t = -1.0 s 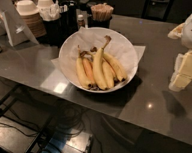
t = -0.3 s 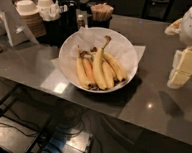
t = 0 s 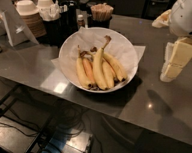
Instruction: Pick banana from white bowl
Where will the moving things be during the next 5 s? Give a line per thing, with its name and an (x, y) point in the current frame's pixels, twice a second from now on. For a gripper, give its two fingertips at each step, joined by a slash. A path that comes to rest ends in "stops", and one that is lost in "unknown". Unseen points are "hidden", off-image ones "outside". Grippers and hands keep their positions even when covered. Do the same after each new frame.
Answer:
robot gripper: (153, 25)/(164, 79) (139, 18)/(158, 74) (129, 13)/(153, 69) (123, 18)/(146, 69) (119, 21)/(141, 68) (108, 13)/(130, 61) (97, 5)/(118, 54) (90, 12)/(111, 56) (86, 27)/(107, 63) (92, 34)/(108, 66) (91, 37)/(105, 68)

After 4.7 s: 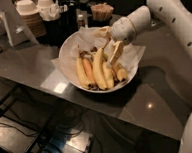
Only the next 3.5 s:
yellow banana with long stem: (99, 66) (98, 66) (98, 68) (98, 67) (100, 61) (106, 49) (110, 45) (111, 44)
robot gripper: (92, 34)/(108, 66) (90, 39)/(104, 68) (90, 46)/(97, 64) (91, 49)/(93, 56) (92, 41)/(94, 47) (94, 24)/(96, 31) (93, 13)/(94, 23) (90, 7)/(92, 20)

